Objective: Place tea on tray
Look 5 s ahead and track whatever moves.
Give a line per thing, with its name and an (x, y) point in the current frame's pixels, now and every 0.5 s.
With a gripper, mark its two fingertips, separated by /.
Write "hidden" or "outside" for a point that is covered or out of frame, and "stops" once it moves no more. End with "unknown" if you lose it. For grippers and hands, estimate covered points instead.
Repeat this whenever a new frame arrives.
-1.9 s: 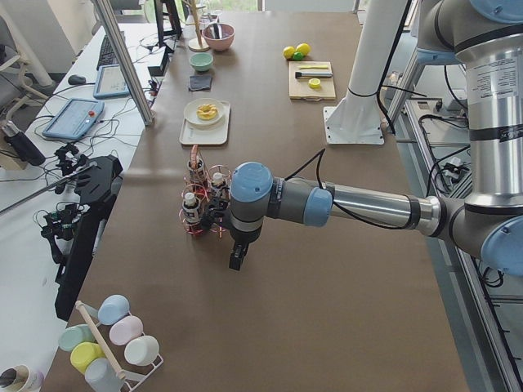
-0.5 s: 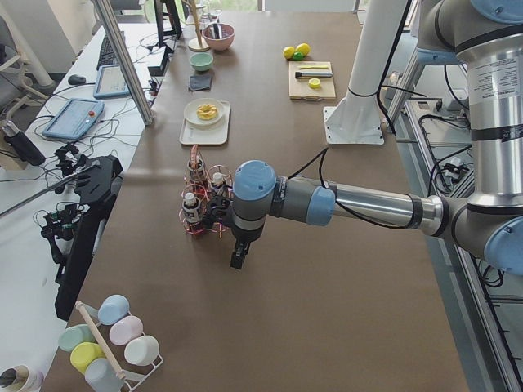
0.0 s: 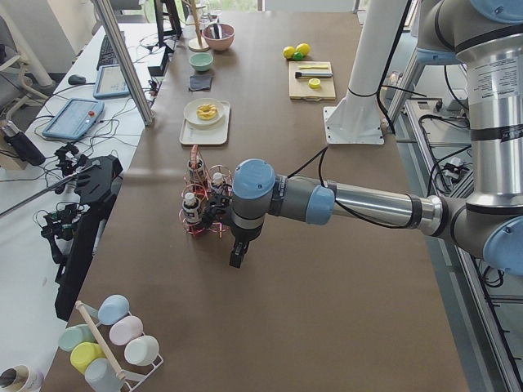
robot's left gripper: (237, 262)/(247, 235) (236, 260)/(247, 233) (236, 258)/(247, 231) (236, 257)/(247, 230) (237, 255)/(248, 229) (235, 247)/(244, 220) (225, 207)/(230, 183) (222, 185)/(226, 164) (216, 183)/(221, 164) (213, 186)/(219, 167) (214, 187)/(219, 171)

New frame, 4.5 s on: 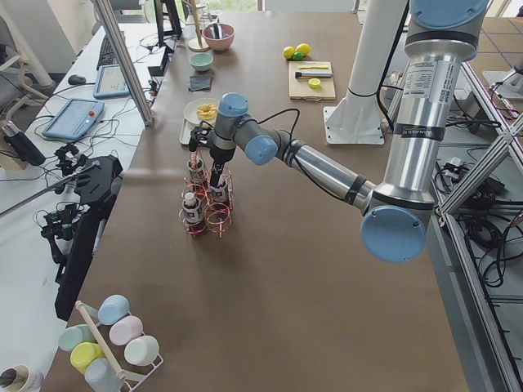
dark tea bottle with white cap: (219, 192) (219, 192) (219, 192) (218, 187) (219, 175) (232, 151) (244, 128) (252, 116) (258, 105) stops
robot's left gripper: (213, 186)/(219, 168) (214, 187)/(219, 171) (219, 184)/(221, 176) (218, 181)/(220, 174) (215, 167)/(217, 159) (228, 142)/(229, 135) (243, 110)/(244, 104) (253, 90)/(253, 85) (257, 90)/(257, 86) (259, 93)/(259, 89) (260, 94)/(260, 90)

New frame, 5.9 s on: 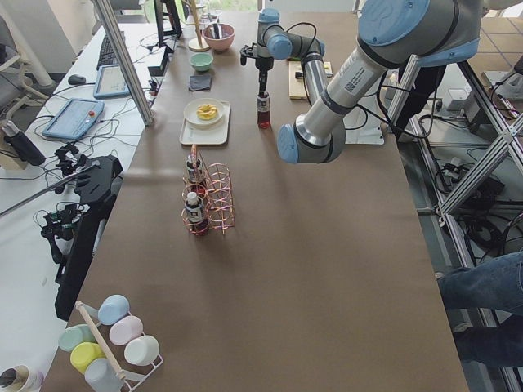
robot's left gripper: (261, 96)/(262, 91) (260, 93)/(261, 82) (243, 104)/(246, 90) (227, 136)/(235, 121) (218, 155)/(228, 139) (216, 162)/(227, 146) stops
robot's right gripper: (271, 2)/outside (268, 1)/outside (260, 6)/(257, 1) (260, 23)/(260, 19) (259, 52)/(262, 47) (262, 74)/(264, 66) (263, 87)/(266, 77) (264, 92)/(266, 82) (263, 94)/(265, 84) (264, 94)/(265, 89) (261, 91)/(261, 87)

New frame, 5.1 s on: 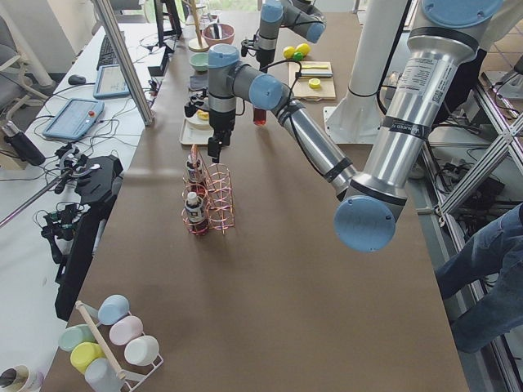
dark tea bottle with white cap: (259, 107) (237, 111) (216, 114) (201, 117) stops
robot's left gripper: (216, 164)/(226, 147) (216, 189)/(228, 170) (223, 228)/(236, 206) (226, 234)/(239, 212) (228, 228)/(241, 205) (229, 226)/(241, 203) (229, 228)/(239, 204) (221, 234)/(231, 209) (218, 241)/(228, 216) (222, 244)/(230, 219) (225, 255)/(232, 228)
robot's right gripper: (259, 90)/(259, 86) (239, 89)/(240, 84) (212, 96)/(214, 92) (200, 104)/(202, 99) (198, 106)/(202, 98) (200, 95)/(206, 84) (216, 61)/(219, 52) (231, 33)/(232, 25) (247, 14)/(244, 6) (255, 7)/outside (261, 4)/outside

